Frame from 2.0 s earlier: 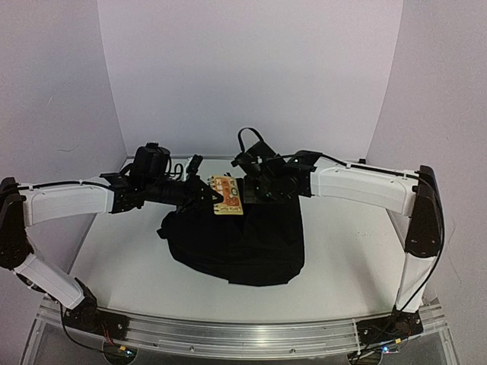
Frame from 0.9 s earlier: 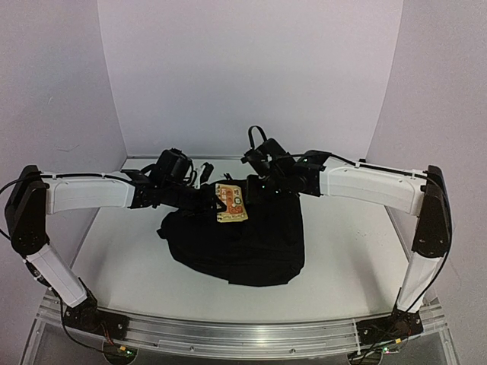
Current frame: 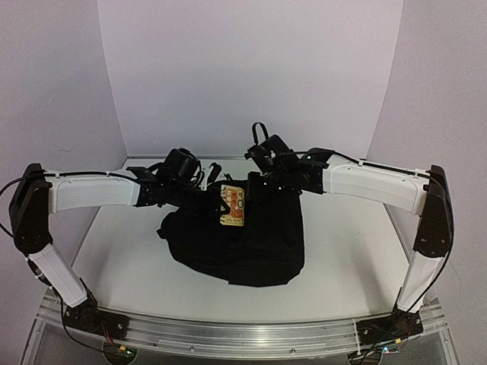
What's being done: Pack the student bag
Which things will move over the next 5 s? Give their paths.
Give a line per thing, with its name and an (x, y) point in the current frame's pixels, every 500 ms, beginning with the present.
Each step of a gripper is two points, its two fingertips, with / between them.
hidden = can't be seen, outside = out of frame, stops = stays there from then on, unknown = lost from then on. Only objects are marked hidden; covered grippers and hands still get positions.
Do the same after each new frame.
small yellow spiral notebook: (233, 205) (253, 208) (252, 211) (249, 211) (250, 211) (250, 210) (251, 210) (251, 210) (253, 210) (259, 209) (259, 211)
left gripper: (230, 210)/(227, 213) (246, 213)/(244, 216) (233, 199)/(230, 209) (227, 199)/(223, 212) (236, 206)/(231, 217) (239, 206)/(235, 217) (231, 204)/(226, 213) (239, 204)/(235, 210) (248, 204)/(245, 208) (252, 205)/(250, 210) (250, 209)/(247, 213)
right gripper: (249, 197)/(250, 200) (250, 196)/(252, 199) (252, 179)/(257, 186) (256, 170)/(265, 179) (259, 174)/(271, 182) stops

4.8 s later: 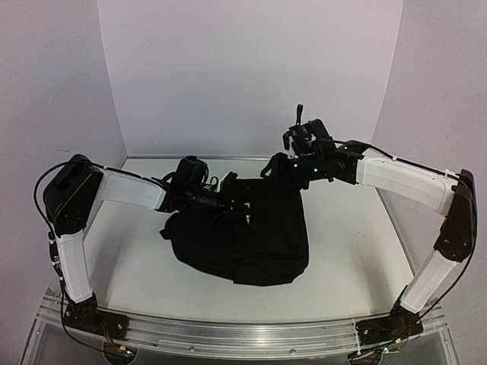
black backpack: (243, 231) (243, 231) (243, 231) (243, 231) (243, 231) (245, 233) (247, 240) stops
left gripper: (251, 210)/(248, 214) (249, 207)/(245, 212) (241, 196)/(235, 204) (232, 184)/(225, 193) (237, 185)/(233, 190) (243, 183)/(239, 187) (246, 187)/(241, 191) (256, 194)/(249, 200) (258, 196)/(252, 201) (256, 196)/(251, 201) (255, 190)/(251, 194)
right gripper: (261, 175)/(273, 182) (257, 181)/(268, 188) (252, 183)/(262, 190) (250, 182)/(258, 189) (255, 187)/(259, 191) (257, 196)/(260, 199) (256, 214)/(259, 217) (257, 219)/(260, 222) (257, 219)/(260, 222) (258, 219)/(261, 222) (254, 227)/(257, 230)

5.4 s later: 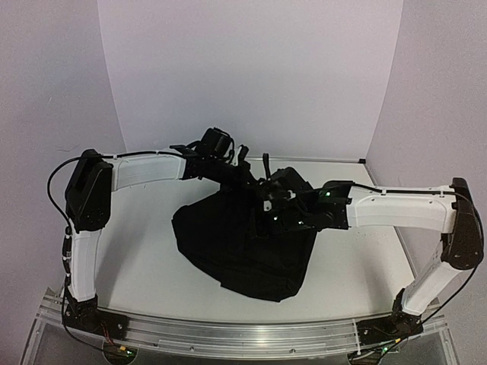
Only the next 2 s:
left gripper: (254, 185)/(251, 188) (249, 181)/(246, 184) (215, 178)/(215, 184) (163, 173)/(168, 184) (112, 168)/(121, 185)
right gripper: (250, 234)/(253, 237) (243, 259)/(247, 261) (273, 239)/(275, 244) (317, 206)/(317, 217) (361, 173)/(360, 189)

